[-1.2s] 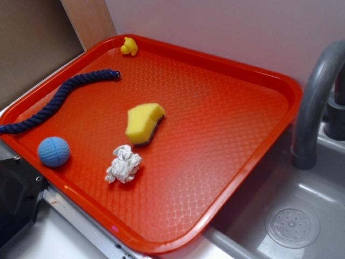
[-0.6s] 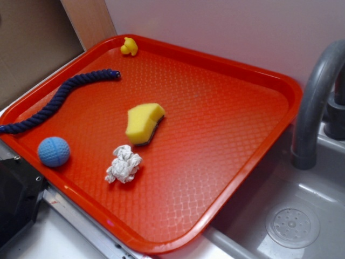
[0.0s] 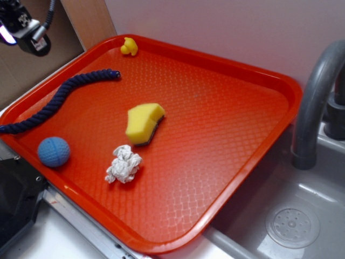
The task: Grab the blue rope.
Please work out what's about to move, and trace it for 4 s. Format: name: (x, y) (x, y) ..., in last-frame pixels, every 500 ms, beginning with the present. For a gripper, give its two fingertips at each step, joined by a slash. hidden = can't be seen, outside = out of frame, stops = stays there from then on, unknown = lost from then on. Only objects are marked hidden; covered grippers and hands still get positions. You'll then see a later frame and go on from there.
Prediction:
dark blue rope: (58, 99) (58, 99) (58, 99) (58, 99) (58, 99) (58, 99) (57, 98) (61, 88) (71, 59)
robot's right gripper: (19, 39)/(44, 48) (22, 76)/(45, 84) (26, 99)/(49, 110) (37, 111)/(57, 123) (41, 114)/(55, 123) (41, 113)/(54, 121) (45, 112)/(53, 118) (49, 109)/(56, 115) (65, 56)/(75, 63)

